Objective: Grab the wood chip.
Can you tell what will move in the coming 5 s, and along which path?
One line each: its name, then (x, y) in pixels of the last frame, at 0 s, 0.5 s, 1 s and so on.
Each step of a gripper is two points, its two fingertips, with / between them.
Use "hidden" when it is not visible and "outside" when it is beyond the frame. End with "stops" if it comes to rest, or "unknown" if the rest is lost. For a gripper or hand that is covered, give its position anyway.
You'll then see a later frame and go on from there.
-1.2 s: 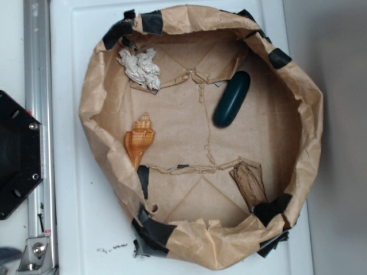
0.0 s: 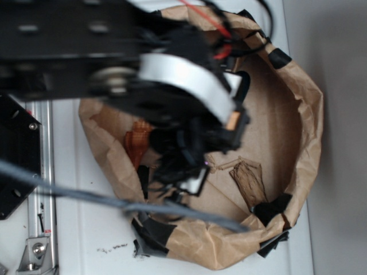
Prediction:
robot's right gripper: (225, 116)/(199, 181) (258, 146)/(220, 186) (263, 185)/(220, 217) (272, 192)/(231, 221) (260, 194)/(238, 215) (217, 133)/(208, 154) (248, 151)/(221, 191) (266, 186)/(227, 223) (268, 196)/(235, 227) (261, 205)/(238, 227) (258, 206)/(237, 227)

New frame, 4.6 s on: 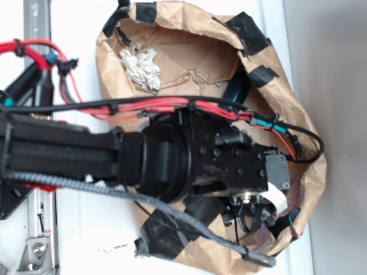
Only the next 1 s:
robot's right gripper: (260, 205)/(238, 227) (258, 205)/(236, 226) (234, 160)/(216, 191)

